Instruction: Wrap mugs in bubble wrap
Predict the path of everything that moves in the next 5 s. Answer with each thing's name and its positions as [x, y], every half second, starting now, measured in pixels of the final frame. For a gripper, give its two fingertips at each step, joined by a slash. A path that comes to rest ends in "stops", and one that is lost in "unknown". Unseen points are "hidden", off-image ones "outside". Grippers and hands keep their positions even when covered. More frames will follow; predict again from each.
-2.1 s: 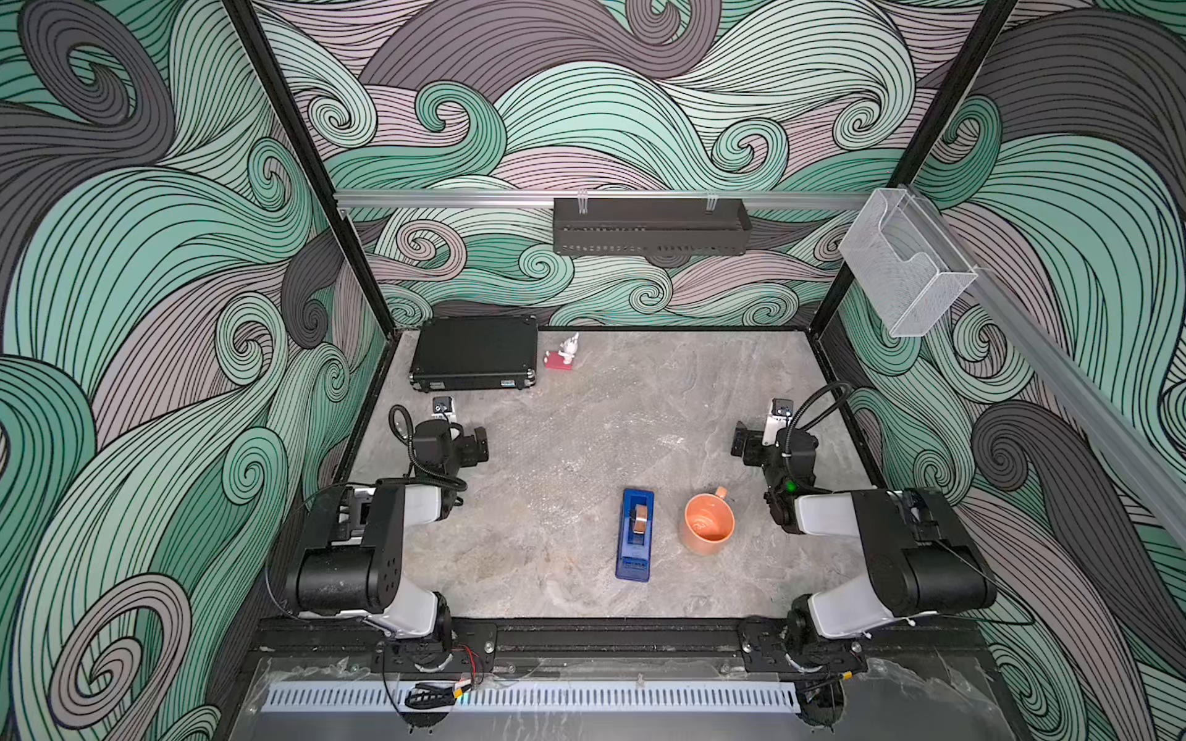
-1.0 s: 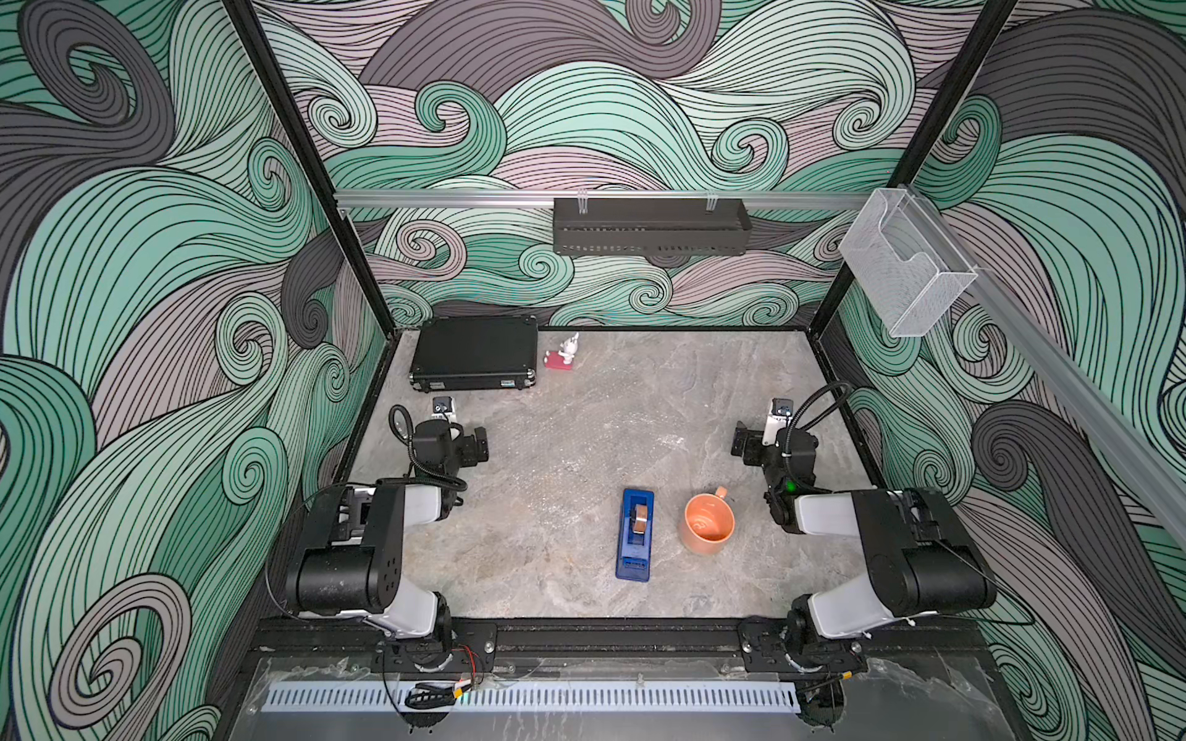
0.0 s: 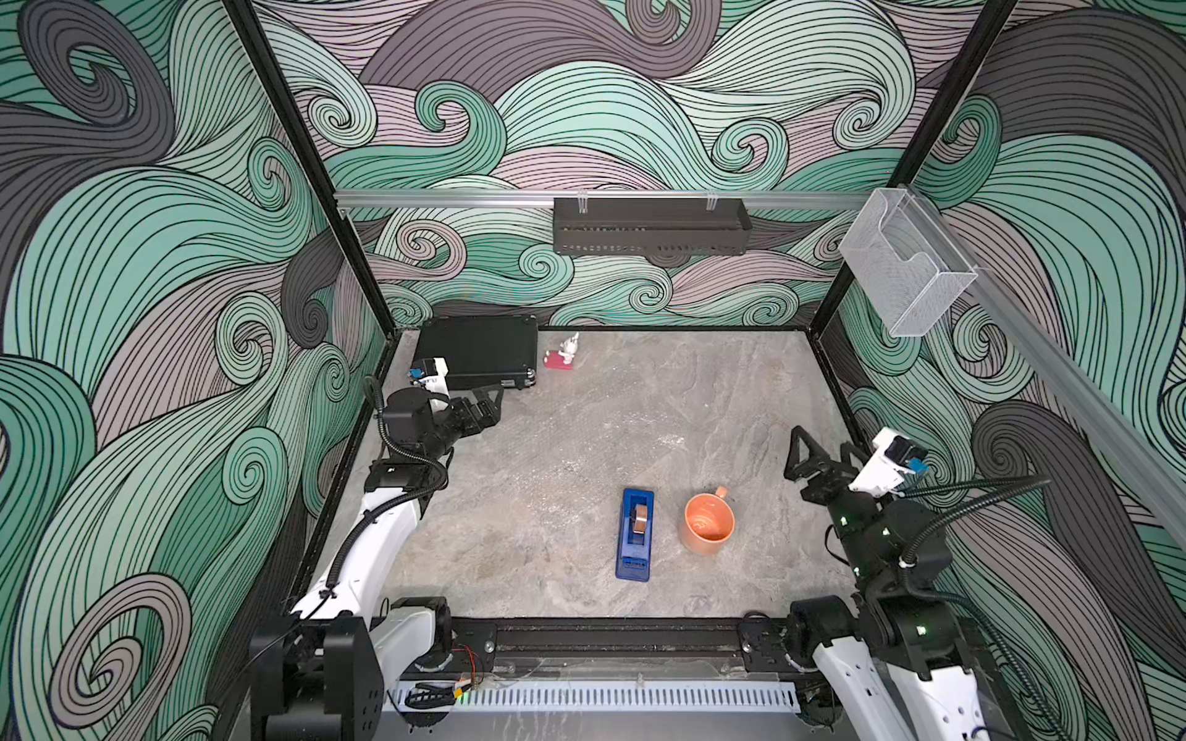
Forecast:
orange mug: [708, 521] [708, 521] [709, 521] [710, 521] [728, 504] [737, 487] [720, 469] [652, 425] [614, 423] [589, 429] [587, 428]
robot's left gripper: [464, 400]/[501, 388] [485, 449]/[520, 437] [511, 448]/[546, 438] [555, 453]/[592, 452] [574, 486]/[614, 486] [604, 542]/[644, 545] [613, 522]/[655, 526] [547, 455]/[595, 456] [500, 465]/[546, 458] stops
robot's right gripper: [794, 428]/[840, 442] [736, 503]/[771, 519] [724, 524]/[756, 531] [729, 520]/[736, 521] [748, 509]/[752, 509] [766, 493]/[769, 493] [752, 473]/[755, 474] [664, 414]/[667, 414] [628, 411]/[630, 410] [598, 417]/[600, 416] [593, 417]/[611, 408]

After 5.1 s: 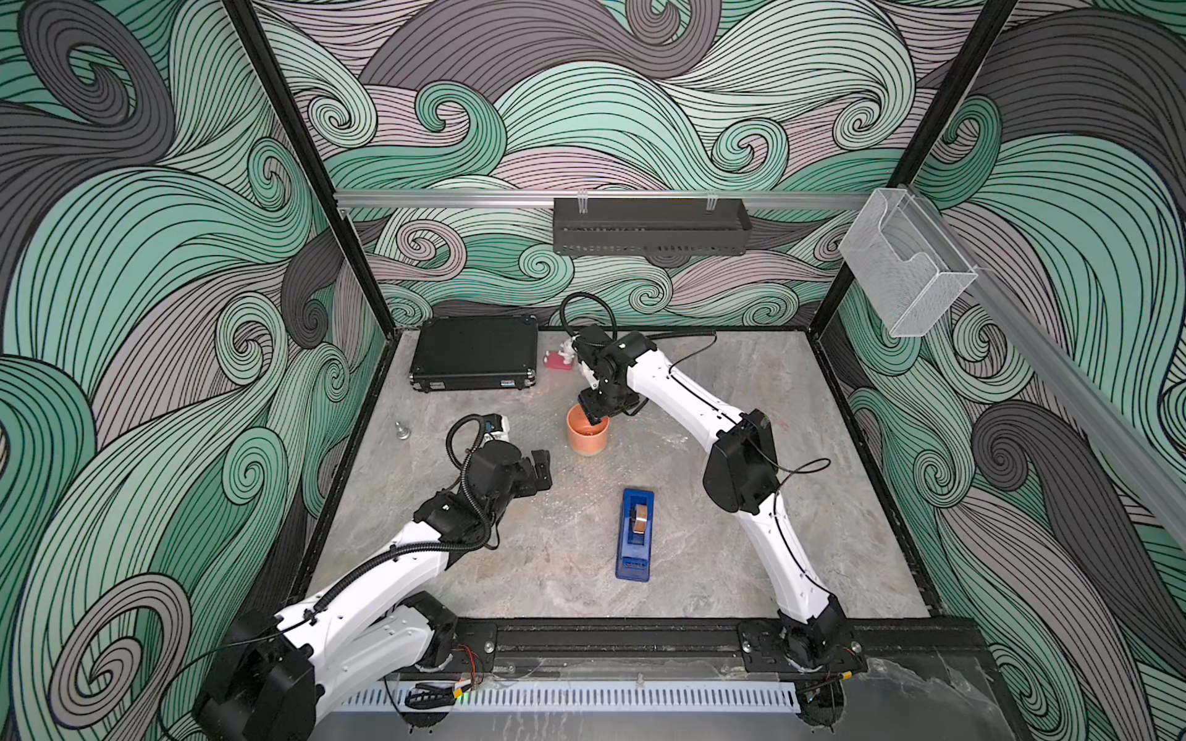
blue tape dispenser: [636, 534] [636, 534] [636, 534] [637, 534] [672, 516] [716, 494] [751, 476] stops
robot's left gripper: [501, 462]/[546, 454] [498, 461]/[543, 453] [498, 461]/[543, 453] [497, 461]/[542, 452] [497, 460]/[542, 452] [496, 461]/[541, 452] [495, 462]/[540, 454] [480, 463]/[525, 450] [470, 445]/[504, 422] [486, 448]/[511, 427] [493, 436]/[509, 421]
robot's right gripper: [592, 419]/[617, 408] [627, 456]/[672, 443] [615, 499]/[662, 494] [623, 509]/[650, 508] [661, 489]/[689, 487] [731, 461]/[760, 463] [736, 451]/[774, 456] [731, 420]/[777, 429] [673, 430]/[711, 431] [657, 441]/[693, 441] [654, 442]/[689, 443]

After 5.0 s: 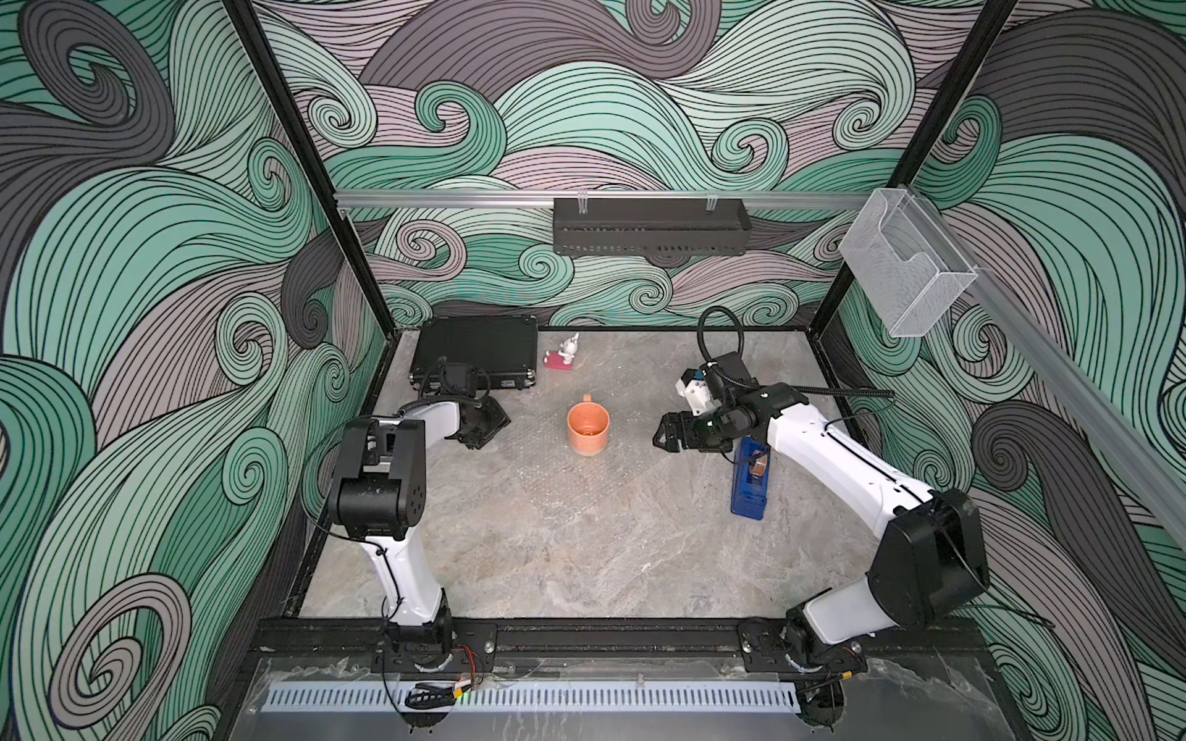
robot's left gripper: [493, 436]/[509, 421] [506, 432]/[507, 431] [511, 435]/[512, 434] [539, 411]/[540, 410] [582, 421]/[584, 420] [582, 429]/[597, 425] [589, 430]/[603, 426] [592, 430]/[607, 426] [588, 428]/[608, 423] [557, 424]/[581, 418] [552, 431]/[575, 426]
robot's right gripper: [654, 442]/[689, 443] [651, 443]/[685, 443] [643, 447]/[678, 448] [633, 433]/[668, 436] [625, 409]/[656, 416] [605, 396]/[631, 406] [592, 393]/[614, 405] [596, 408]/[603, 411] [605, 417]/[605, 418] stops

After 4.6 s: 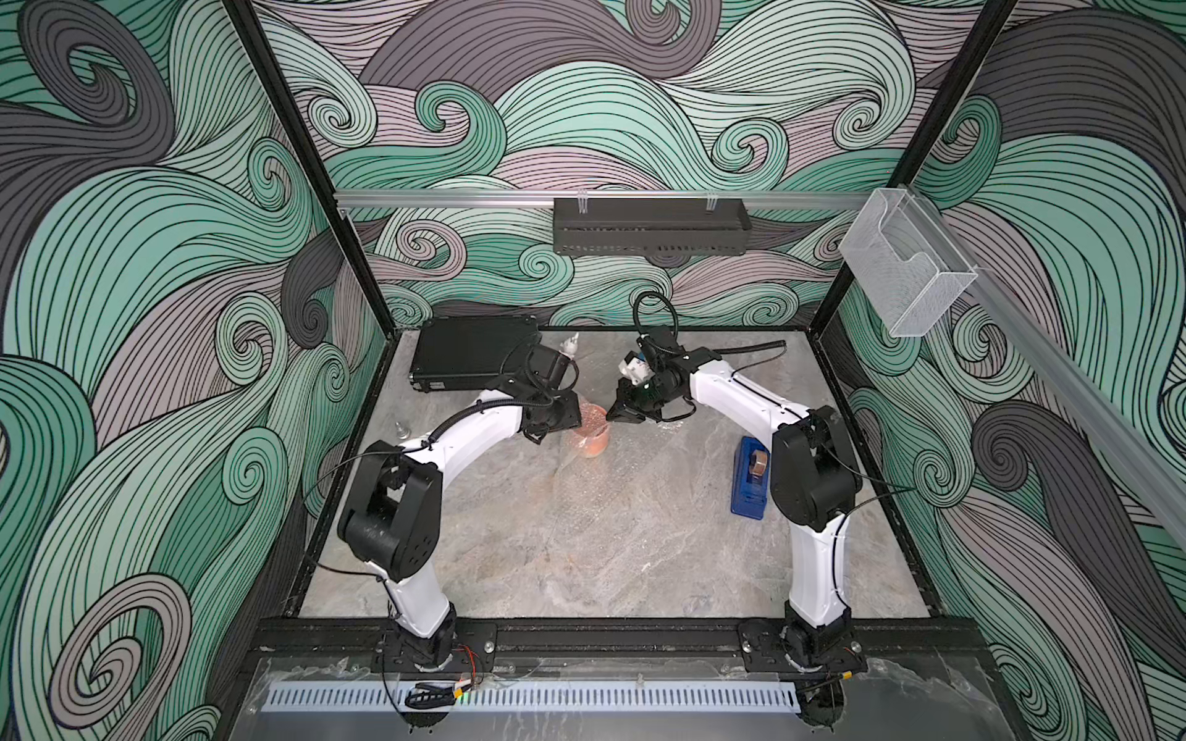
clear bubble wrap sheet: [604, 448] [604, 448] [604, 448] [604, 448] [604, 448] [604, 448] [604, 437] [604, 426] stops
robot's right gripper: [608, 418]/[609, 418] [608, 419]/[612, 421] [615, 448]/[631, 448] [582, 524]/[593, 503] [573, 547]/[582, 519] [572, 529]/[576, 517] [577, 483]/[577, 483] [584, 427]/[584, 427] stops

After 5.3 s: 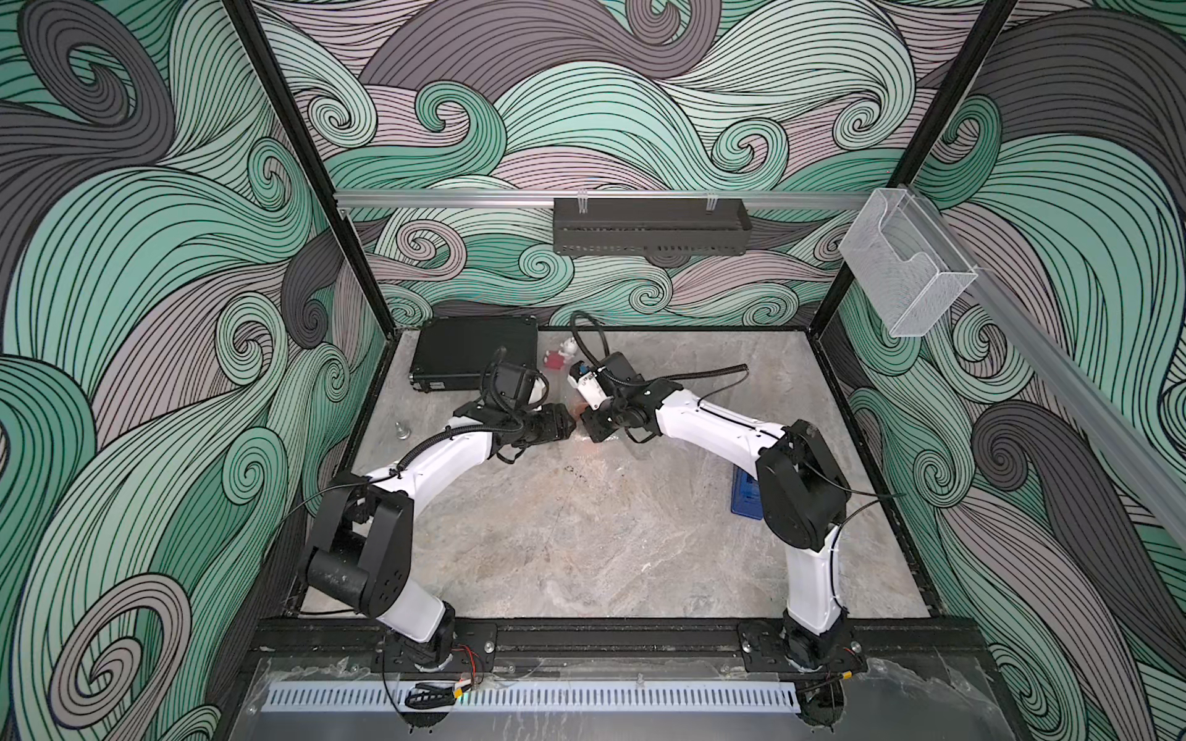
robot's right gripper: [587, 420]/[587, 420] [587, 420]/[587, 420] [586, 418]/[598, 411] [659, 399]/[680, 399] [669, 413]/[690, 420] [661, 406]/[677, 415] [659, 394]/[660, 394] [600, 401]/[600, 401] [584, 426]/[584, 426] stops

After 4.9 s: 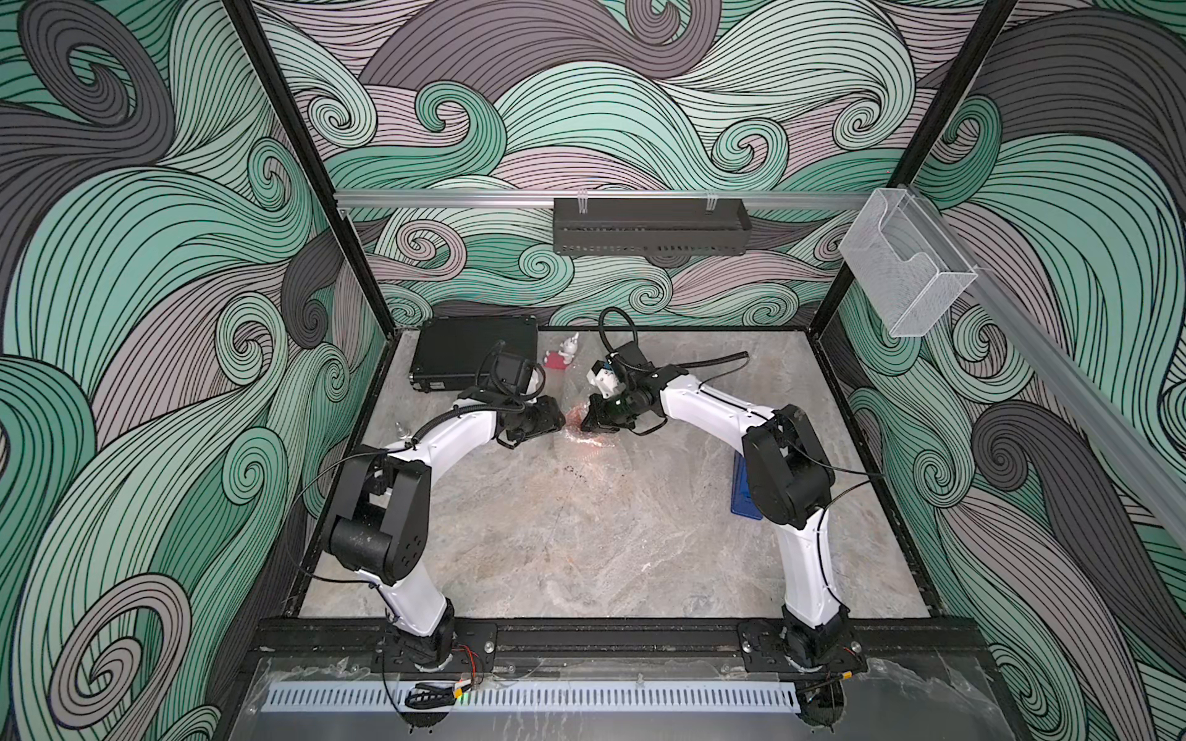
robot's left gripper: [541, 428]/[563, 420] [539, 423]/[558, 414] [555, 433]/[569, 426] [566, 456]/[579, 449] [546, 442]/[564, 433] [519, 383]/[538, 369] [538, 366]/[555, 354] [536, 384]/[551, 373] [543, 374]/[544, 373] [565, 390]/[566, 390] [581, 413]/[582, 413]

